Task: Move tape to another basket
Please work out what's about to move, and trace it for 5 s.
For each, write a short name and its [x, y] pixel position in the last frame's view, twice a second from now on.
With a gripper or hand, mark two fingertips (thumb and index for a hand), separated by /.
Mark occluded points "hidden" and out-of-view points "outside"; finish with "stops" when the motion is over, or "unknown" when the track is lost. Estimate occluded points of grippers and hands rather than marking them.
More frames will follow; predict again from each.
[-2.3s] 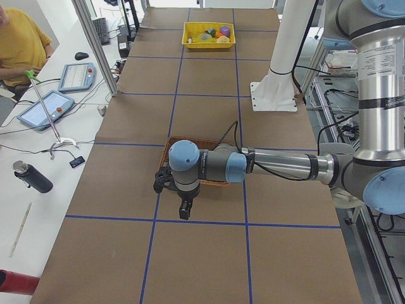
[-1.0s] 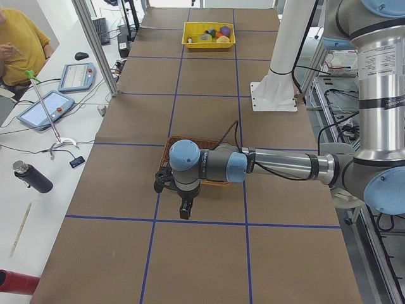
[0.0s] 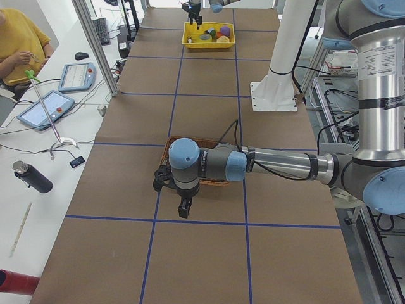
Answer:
yellow tape roll: [204, 39] [204, 39] [204, 38] [204, 38] [201, 35] [193, 28] [185, 37] [177, 49] [168, 61] hidden hidden
hand on the left: [28, 54]/[31, 56] [32, 57]/[38, 60] [34, 59]/[41, 63] [35, 60]/[41, 65] stops
hand on the right: [42, 64]/[37, 70] [41, 61]/[36, 64] [40, 60]/[35, 63] stops
robot's left gripper: [186, 214]/[192, 192] [187, 214]/[193, 192] [187, 214]/[193, 193] [188, 215]/[193, 193] [188, 216]/[194, 194] [187, 213]/[193, 191] [183, 205]/[190, 184] [169, 190]/[179, 171] [152, 173]/[166, 156] [149, 153]/[165, 139] [148, 121]/[163, 108]
robot's right gripper: [200, 30]/[194, 25] [203, 34]/[197, 30] [206, 38]/[200, 34] [204, 38]/[202, 37] [201, 35]/[200, 34] [193, 25]/[191, 24] [180, 24]/[178, 23] [173, 39]/[172, 38] [169, 58]/[168, 57] [165, 71]/[165, 69] [163, 77]/[163, 76]

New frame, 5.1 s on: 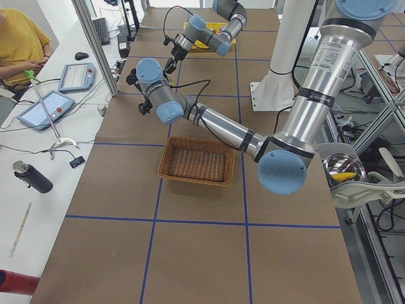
robot's left gripper: [148, 112]/[163, 99] [153, 95]/[165, 82] [157, 91]/[168, 76] [161, 88]/[172, 74] [161, 88]/[172, 73] [164, 87]/[174, 74] [167, 85]/[174, 77] [167, 87]/[173, 79] [168, 91]/[172, 82] [169, 102]/[170, 91] [175, 119]/[176, 108]
robot's right gripper: [163, 78]/[163, 76] [164, 79]/[164, 77] [165, 78]/[165, 77] [168, 79]/[167, 78] [170, 80]/[170, 79] [171, 79]/[170, 79] [175, 76]/[172, 75] [188, 71]/[184, 70] [173, 60]/[172, 56] [167, 39]/[166, 32] [173, 21]/[171, 14]

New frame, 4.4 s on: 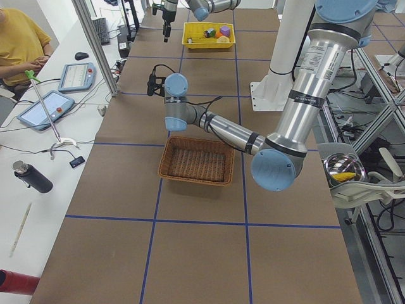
yellow tape roll: hidden hidden hidden hidden [178, 147] [181, 150] [183, 154] [181, 158] [183, 156] [185, 153] [186, 151]
robot's left gripper: [169, 99]/[171, 89] [174, 117]/[174, 106] [181, 134]/[182, 124] [182, 152]/[182, 141] [176, 153]/[176, 143] [179, 156]/[179, 143] [180, 157]/[181, 141] [180, 152]/[182, 133] [181, 146]/[184, 128] [177, 142]/[181, 124] [153, 152]/[162, 134]
robot's right gripper: [167, 42]/[166, 35] [171, 22]/[169, 15] [183, 11]/[181, 5] [191, 1]/outside stops

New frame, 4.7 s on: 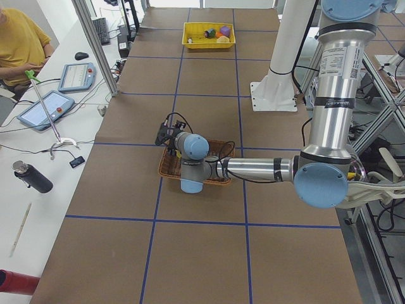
robot's left gripper: [169, 145]/[175, 127] [143, 159]/[154, 141] [133, 192]/[147, 174] [155, 228]/[166, 208] [175, 240]/[183, 218] [180, 238]/[187, 215] [185, 225]/[192, 203] [185, 222]/[192, 200] stops
robot's right gripper: outside outside outside outside [196, 0]/outside [198, 1]/outside [199, 1]/outside [202, 1]/outside stops

